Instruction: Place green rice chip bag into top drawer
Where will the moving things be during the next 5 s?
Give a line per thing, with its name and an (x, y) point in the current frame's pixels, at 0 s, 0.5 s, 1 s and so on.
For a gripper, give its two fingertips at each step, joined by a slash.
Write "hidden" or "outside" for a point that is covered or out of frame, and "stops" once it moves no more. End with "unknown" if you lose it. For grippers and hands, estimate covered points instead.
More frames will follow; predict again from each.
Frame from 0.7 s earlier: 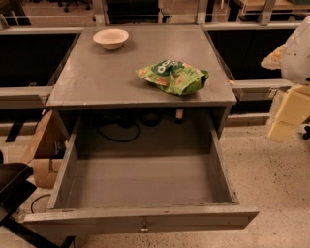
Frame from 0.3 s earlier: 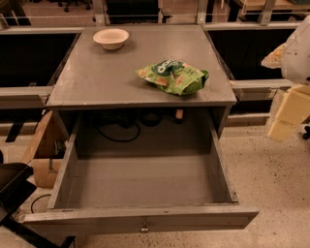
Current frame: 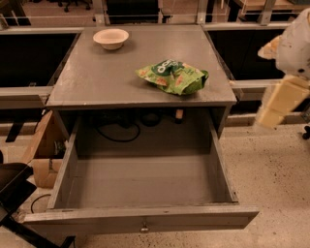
green rice chip bag: (173, 77) (173, 77) (173, 77) (173, 77) (173, 77) (173, 77) (172, 77) (170, 75) (177, 70) (190, 63) (198, 72)
robot gripper: (259, 131)/(259, 53) (229, 91)/(250, 31) (211, 73)/(241, 25) (199, 67)/(234, 27) (184, 69)/(217, 35) (168, 78)/(197, 47) (162, 84)/(185, 57) (163, 86)/(177, 66) (171, 81)/(181, 65) (184, 74)/(194, 59) (193, 86)/(203, 66)

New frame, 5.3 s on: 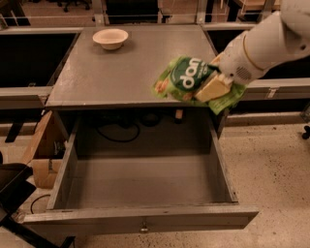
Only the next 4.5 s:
green rice chip bag: (200, 84) (180, 104) (161, 124) (148, 136) (149, 135) (150, 148) (153, 153) stops
robot gripper: (197, 98)/(206, 75) (178, 117)/(187, 96) (159, 135)/(168, 117) (147, 147)/(155, 130) (147, 146)/(155, 129) (145, 147)/(156, 124) (144, 156)/(164, 113) (149, 158)/(168, 111) (164, 161)/(180, 103) (188, 163)/(199, 96)

